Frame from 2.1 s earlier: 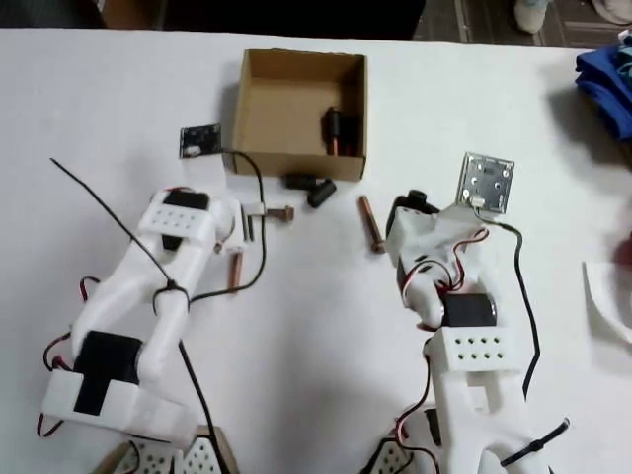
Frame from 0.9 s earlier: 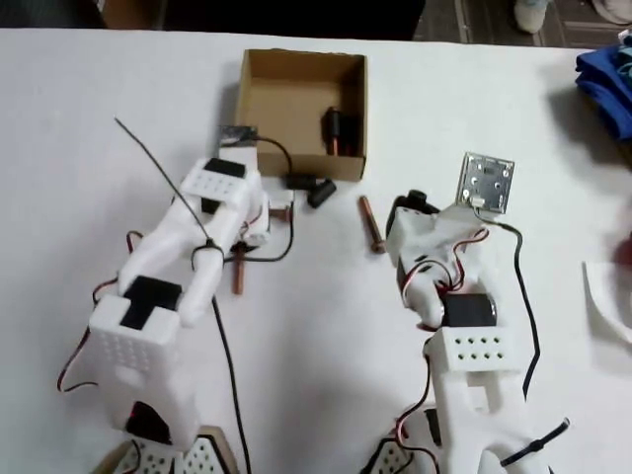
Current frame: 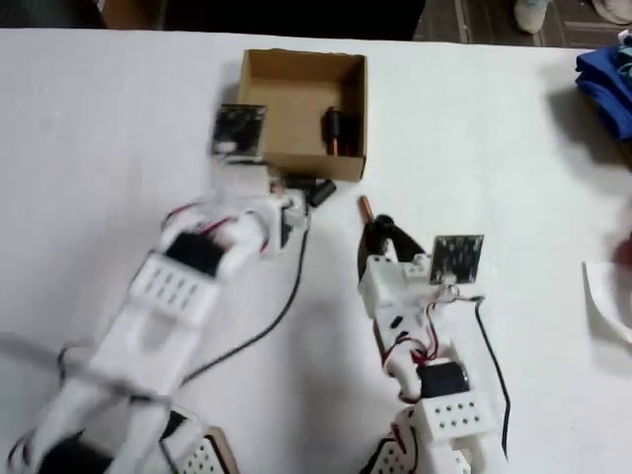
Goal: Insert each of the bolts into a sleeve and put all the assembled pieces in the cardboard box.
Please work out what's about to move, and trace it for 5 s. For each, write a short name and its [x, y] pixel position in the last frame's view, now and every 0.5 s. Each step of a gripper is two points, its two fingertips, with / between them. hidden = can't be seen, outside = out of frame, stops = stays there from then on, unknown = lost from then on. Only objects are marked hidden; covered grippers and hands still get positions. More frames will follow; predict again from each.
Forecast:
copper bolt: [272, 199] [264, 156] [306, 152] [314, 155] [339, 147] [344, 150] [343, 155] [343, 167] [351, 176] [358, 185] [364, 178]
black sleeve: [383, 226] [366, 207] [354, 203] [351, 206] [352, 208] [354, 208] [354, 208] [354, 208] hidden hidden hidden
left gripper: [267, 189]/[279, 193] [255, 148]/[273, 151] [297, 144]/[317, 149] [305, 145]/[325, 150] [331, 135]/[351, 142] [336, 138]/[355, 146] [335, 145]/[355, 152] [335, 157]/[355, 165] [343, 168]/[368, 182] [350, 179]/[380, 198] [315, 193]/[352, 210]
right gripper: [372, 224]/[392, 224] [357, 206]/[376, 201] [342, 201]/[363, 195] [339, 202]/[360, 196] [341, 202]/[362, 196] [343, 202]/[363, 198] [343, 202]/[363, 198] [343, 202]/[364, 197] [346, 201]/[368, 196] [349, 200]/[371, 195] [353, 186]/[375, 182]

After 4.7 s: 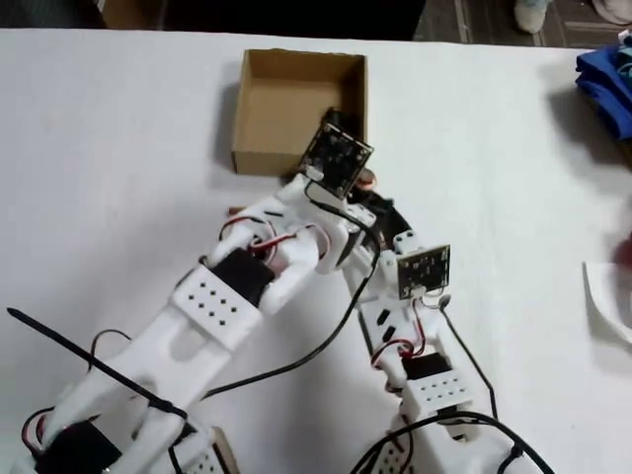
copper bolt: [361, 189] [366, 170] [371, 152] [375, 133] [357, 140] [338, 147] [324, 149] [327, 132] hidden hidden [319, 135]
left gripper: [354, 184]/[385, 204] [290, 199]/[330, 213] [226, 215]/[274, 222] [163, 230]/[218, 230] [165, 235]/[218, 235] [166, 240]/[217, 239] [168, 244]/[217, 243] stops
right gripper: [351, 199]/[372, 195] [355, 177]/[377, 174] [359, 155]/[381, 153] [363, 133]/[385, 132] [346, 138]/[367, 137] [329, 142]/[348, 142] [315, 142]/[334, 142] [317, 127]/[336, 127] [315, 126]/[334, 125] [312, 133]/[330, 131] [309, 134]/[330, 131]

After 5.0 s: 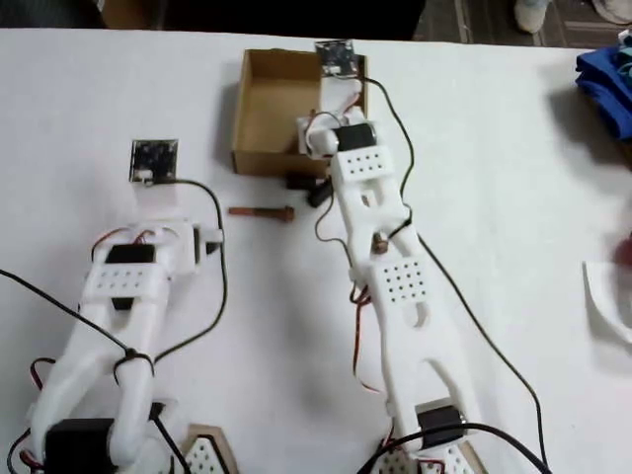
right gripper: [309, 134]/[330, 131] [309, 132]/[335, 129] [343, 129]/[366, 128] [322, 154]/[347, 152] [305, 189]/[332, 188] [298, 190]/[326, 194] [301, 189]/[330, 197] [305, 189]/[334, 201] [309, 190]/[334, 202] [313, 192]/[333, 202] [305, 226]/[322, 230]

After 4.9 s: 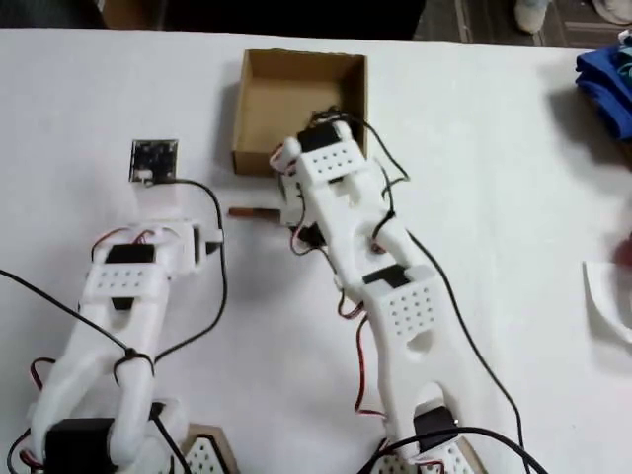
left gripper: [170, 248]/[218, 246] [170, 248]/[218, 246] [170, 248]/[218, 246] [170, 248]/[218, 246] [170, 248]/[218, 246] [170, 248]/[218, 246] [170, 248]/[218, 246] [170, 248]/[218, 246] [170, 248]/[218, 246] [170, 248]/[218, 247] [180, 229]/[217, 246]
right gripper: [303, 226]/[320, 231] [311, 223]/[328, 227] [331, 228]/[349, 229] [336, 245]/[355, 245] [335, 268]/[353, 267] [333, 270]/[351, 267] [331, 269]/[352, 264] [327, 261]/[349, 256] [333, 264]/[352, 260] [343, 244]/[363, 241] [364, 225]/[386, 226]

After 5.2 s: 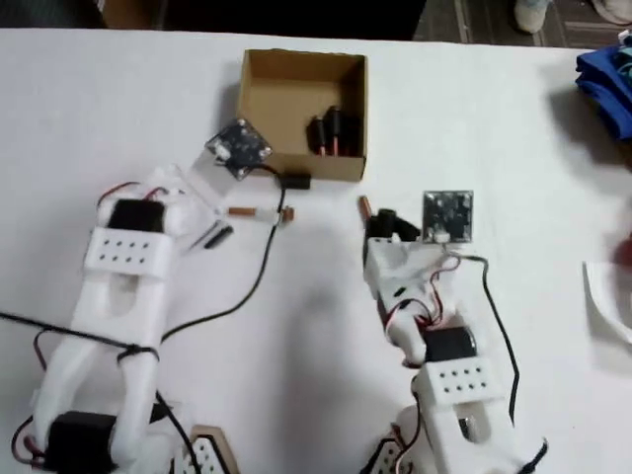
black sleeve: [385, 223] [396, 230] [396, 236] [396, 237] [395, 238] [394, 239] [401, 203] [387, 196] [373, 189] [366, 187] [360, 186]
copper bolt: [262, 213] [262, 213] [262, 213] [262, 213] hidden hidden [240, 173] [254, 151] [269, 130] [290, 127] [313, 130]
left gripper: [185, 219]/[216, 246] [245, 210]/[262, 249] [263, 200]/[274, 234] [263, 195]/[273, 220] [257, 178]/[266, 196] [251, 161]/[259, 172] [236, 160]/[250, 167] [249, 142]/[266, 147] [262, 123]/[282, 126] [283, 120]/[303, 124] [305, 121]/[326, 126]
right gripper: [373, 219]/[397, 221] [384, 225]/[408, 228] [384, 231]/[408, 234] [384, 232]/[408, 235] [383, 233]/[407, 236] [382, 234]/[406, 238] [389, 199]/[412, 200] [375, 192]/[398, 191] [361, 185]/[384, 181] [354, 184]/[376, 178] [348, 184]/[370, 178]

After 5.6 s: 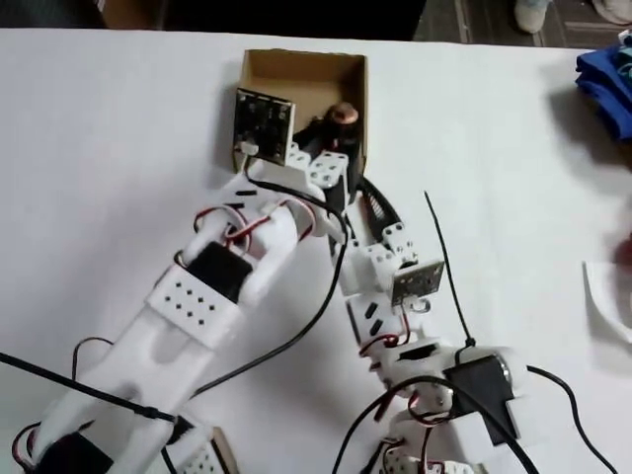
black sleeve: [354, 185] hidden hidden hidden hidden hidden hidden [351, 189] [350, 189] [351, 155] [353, 134]
copper bolt: [341, 132] [346, 144] [351, 154] [352, 156] [352, 156] [351, 159] [348, 175] [350, 186] [350, 186] [351, 152] [353, 131]
left gripper: [332, 121]/[353, 128] [338, 135]/[357, 143] [344, 146]/[362, 154] [345, 147]/[362, 156] [345, 147]/[362, 156] [344, 150]/[364, 159] [339, 165]/[383, 181] [327, 142]/[379, 160] [303, 103]/[359, 126] [212, 142]/[273, 144] [157, 166]/[221, 155]
right gripper: [342, 184]/[362, 178] [342, 186]/[364, 179] [341, 187]/[364, 180] [341, 186]/[363, 179] [341, 186]/[363, 179] [341, 186]/[363, 179] [339, 186]/[361, 179] [339, 186]/[362, 179] [338, 186]/[361, 179] [341, 152]/[363, 147] [343, 132]/[363, 127]

